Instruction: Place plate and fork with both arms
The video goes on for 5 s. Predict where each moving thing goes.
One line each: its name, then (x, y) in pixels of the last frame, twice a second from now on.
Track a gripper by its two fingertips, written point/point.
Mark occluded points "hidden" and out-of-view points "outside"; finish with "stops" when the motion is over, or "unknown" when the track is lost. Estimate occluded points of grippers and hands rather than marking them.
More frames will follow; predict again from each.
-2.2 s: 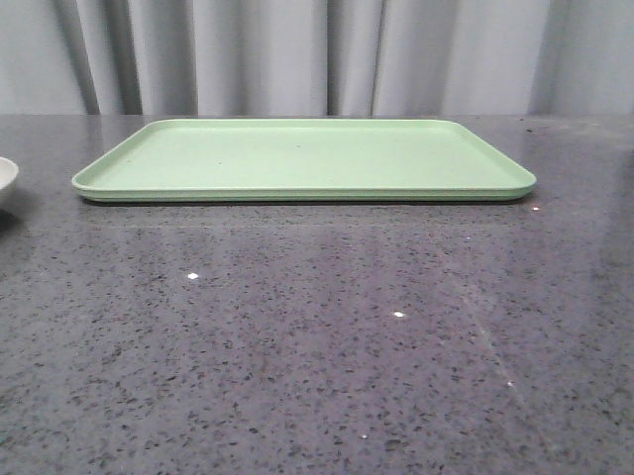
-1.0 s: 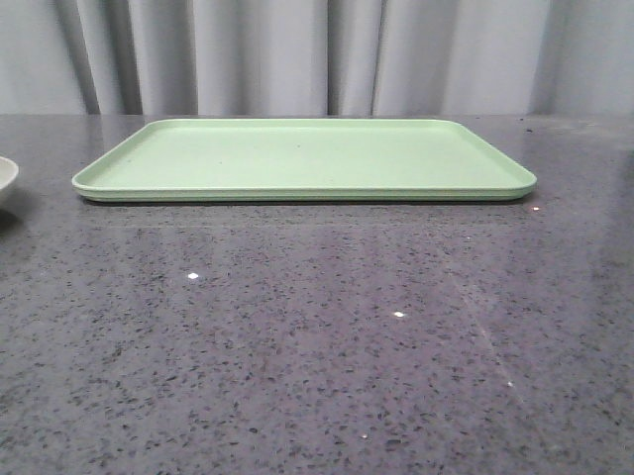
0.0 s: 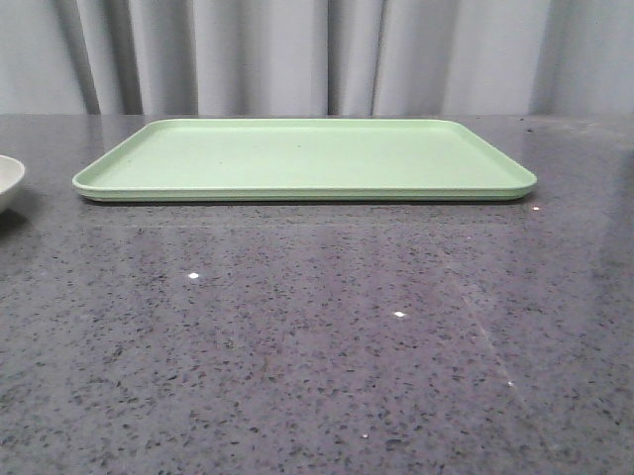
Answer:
pale pink plate: (9, 180) (18, 141) (30, 99) (56, 48) (174, 36) (265, 75) (298, 109) (289, 135) (287, 138) (284, 143) (284, 145)
yellow fork: hidden hidden (21, 90) (80, 31) (216, 20) (303, 71) (331, 107) (321, 134) (318, 137) (316, 142) (316, 143)
light blue spoon: hidden hidden hidden (34, 26) (165, 27) (257, 72) (288, 106) (279, 131) (277, 134) (274, 140) (274, 141)
robot's left gripper: outside outside outside outside outside (162, 9)/(164, 7) (190, 51)/(192, 50) (182, 71)/(184, 70) (181, 72)/(183, 71) (178, 82)/(180, 81) (178, 82)/(181, 80)

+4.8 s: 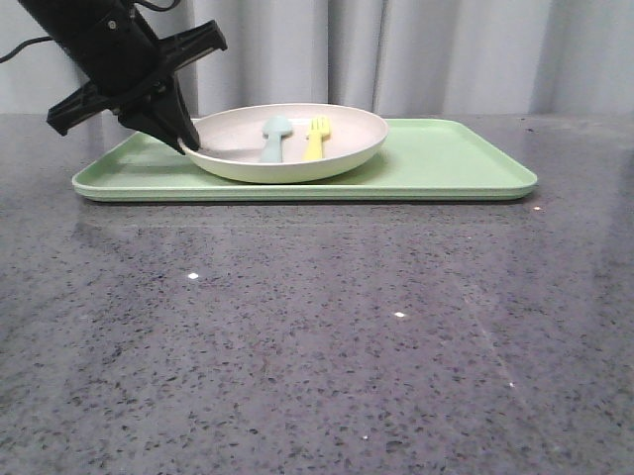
robot's left gripper: (178, 81)/(180, 80) (169, 86)/(191, 73) (141, 37)/(183, 12) outside outside outside stops
robot's right gripper: outside outside outside outside outside outside outside outside outside (303, 39)/(347, 41) (292, 103)/(334, 104)

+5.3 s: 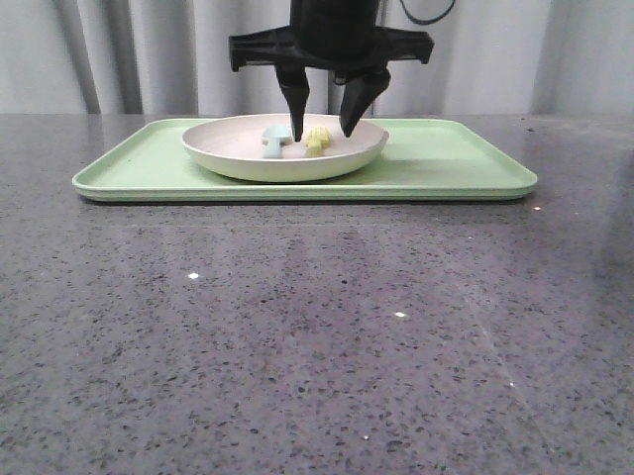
yellow fork: (316, 145) (316, 145) (315, 146) (313, 147) (313, 147) (333, 95) (385, 50) (423, 66) (445, 104) (440, 154) (439, 157)
robot's right gripper: (288, 130)/(331, 131) (286, 150)/(328, 150) (281, 156)/(323, 157) (289, 155)/(310, 156) (289, 153)/(310, 154) (310, 93)/(331, 95) (364, 46)/(385, 47) (399, 50)/(418, 50) (438, 108)/(458, 109) (424, 153)/(444, 155) (421, 149)/(440, 151)

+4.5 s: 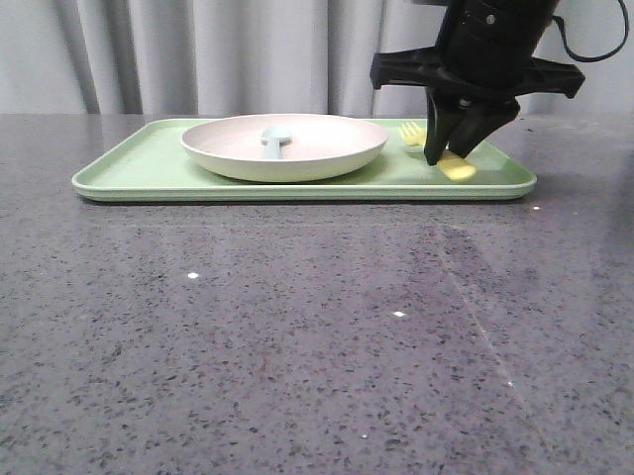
robot's right gripper: (424, 153)/(444, 155) (421, 149)/(440, 151) (419, 164)/(439, 166) (406, 156)/(451, 161) outside outside outside outside stops

